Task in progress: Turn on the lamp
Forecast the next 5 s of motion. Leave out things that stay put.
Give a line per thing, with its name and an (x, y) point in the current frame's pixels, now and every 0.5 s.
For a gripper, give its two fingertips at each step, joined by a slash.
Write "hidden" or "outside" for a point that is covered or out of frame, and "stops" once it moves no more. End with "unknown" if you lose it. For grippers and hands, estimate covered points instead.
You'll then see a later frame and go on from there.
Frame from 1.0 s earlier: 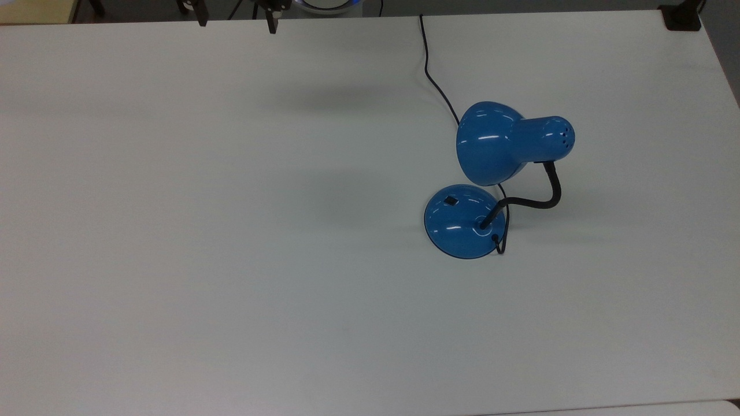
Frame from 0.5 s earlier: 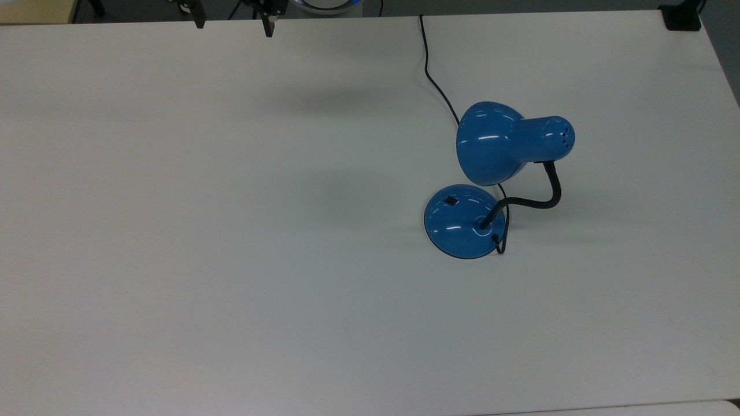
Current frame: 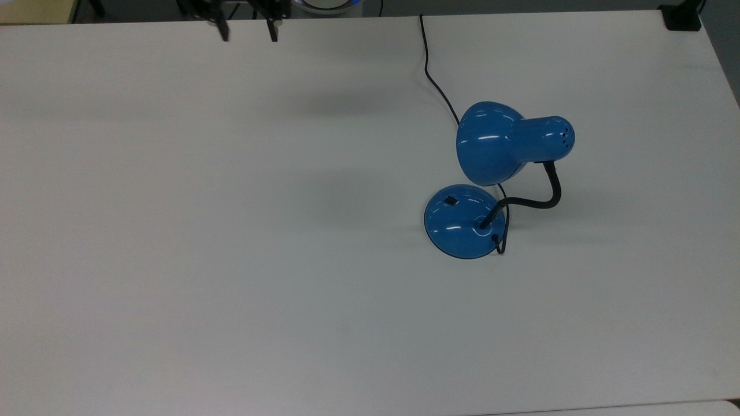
gripper: (232, 35)/(276, 35) (341, 82)/(342, 81) (409, 149)/(409, 148) (427, 173)/(428, 173) (443, 190)/(443, 190) (461, 202)/(461, 202) (462, 202)/(462, 201) (462, 203)/(462, 203) (463, 207)/(463, 206) (464, 207)/(464, 207) (457, 207)/(458, 207)

